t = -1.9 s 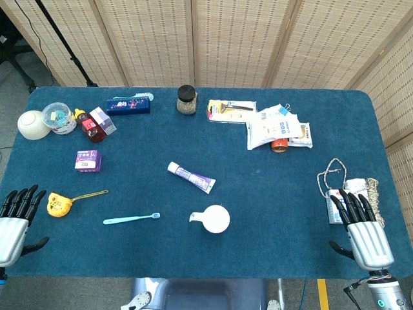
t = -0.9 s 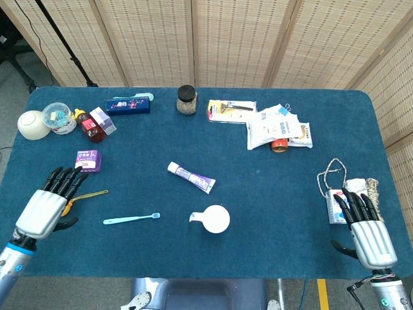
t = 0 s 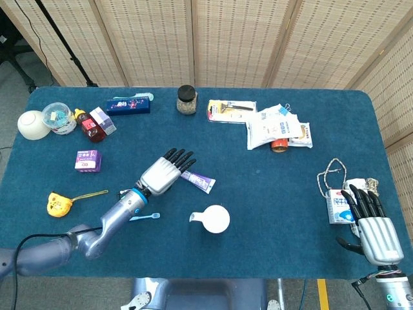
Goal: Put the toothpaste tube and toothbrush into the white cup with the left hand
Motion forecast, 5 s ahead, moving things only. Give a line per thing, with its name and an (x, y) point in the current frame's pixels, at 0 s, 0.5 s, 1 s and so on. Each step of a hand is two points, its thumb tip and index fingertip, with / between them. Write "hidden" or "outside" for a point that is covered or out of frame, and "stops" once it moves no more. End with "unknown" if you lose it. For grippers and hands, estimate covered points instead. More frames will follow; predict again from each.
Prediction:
purple and white toothpaste tube: (192, 178) (192, 178) (189, 178) (185, 174) (181, 177) (187, 196) (204, 211) (217, 218) (220, 218) (220, 219) (221, 221)
left robot hand: (173, 187)/(196, 160) (191, 187)/(208, 168) (187, 184)/(199, 169) (183, 180)/(193, 168) (182, 184)/(187, 172) (185, 204)/(191, 191) (202, 219)/(207, 204) (215, 226)/(220, 211) (219, 225)/(223, 210) (219, 226)/(223, 211) (220, 227)/(230, 210)
right robot hand: (336, 238)/(341, 191) (339, 234)/(345, 187) (338, 237)/(343, 189) (336, 237)/(341, 190) (332, 239)/(336, 192) stops

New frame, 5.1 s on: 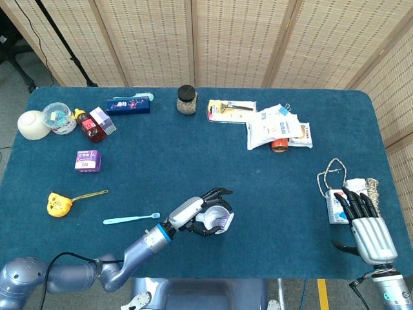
left robot hand: (220, 227)/(232, 210) (217, 226)/(230, 200) (186, 203)/(197, 176) (145, 207)/(154, 187) (136, 217)/(142, 200) (132, 223)/(137, 206) (129, 224)/(134, 210) (131, 224)/(135, 211) (135, 222)/(138, 213) stops

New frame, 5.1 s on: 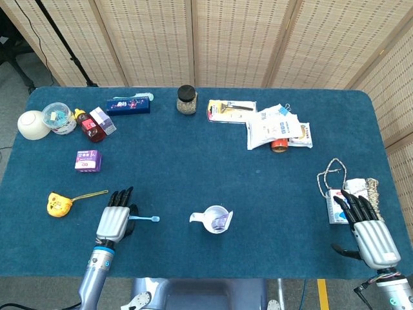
light blue toothbrush: (131, 217) (132, 216) (132, 213) (139, 207) (152, 202) (177, 211) (202, 222) (213, 220) (214, 223) (212, 229) (212, 229)
left robot hand: (134, 220)/(137, 214) (135, 220)/(137, 214) (136, 217)/(138, 212) (141, 211)/(145, 206) (153, 206)/(158, 202) (176, 213)/(182, 210) (200, 224)/(207, 221) (211, 225)/(218, 221) (215, 221)/(220, 208) (204, 216)/(208, 185) (187, 209)/(194, 174)

